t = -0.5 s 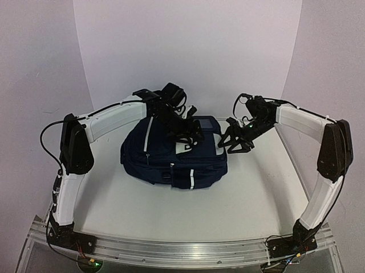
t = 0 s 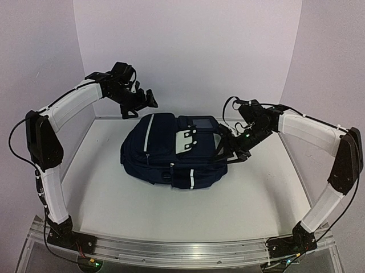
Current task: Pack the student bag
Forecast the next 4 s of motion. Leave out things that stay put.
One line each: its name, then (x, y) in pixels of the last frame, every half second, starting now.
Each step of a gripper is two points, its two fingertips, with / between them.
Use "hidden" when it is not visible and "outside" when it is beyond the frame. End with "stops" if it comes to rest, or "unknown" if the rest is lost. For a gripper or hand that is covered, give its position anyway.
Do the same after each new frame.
navy blue backpack: (174, 151) (180, 154) (186, 156) (188, 157) (187, 157) (183, 156) (181, 156) (184, 158) (189, 162)
robot's left gripper: (138, 116)/(157, 107) (138, 127)/(155, 119) (143, 147)/(157, 143) (129, 126)/(147, 115) (155, 153)/(166, 148) (156, 159)/(168, 154) (149, 150)/(161, 143) (162, 155)/(169, 151) (149, 153)/(167, 143)
robot's right gripper: (213, 159)/(223, 162) (201, 165)/(212, 168) (209, 138)/(221, 142) (224, 136)/(238, 143) (216, 154)/(230, 163) (209, 142)/(223, 151) (202, 146)/(215, 154) (207, 166)/(221, 171) (213, 158)/(227, 161)

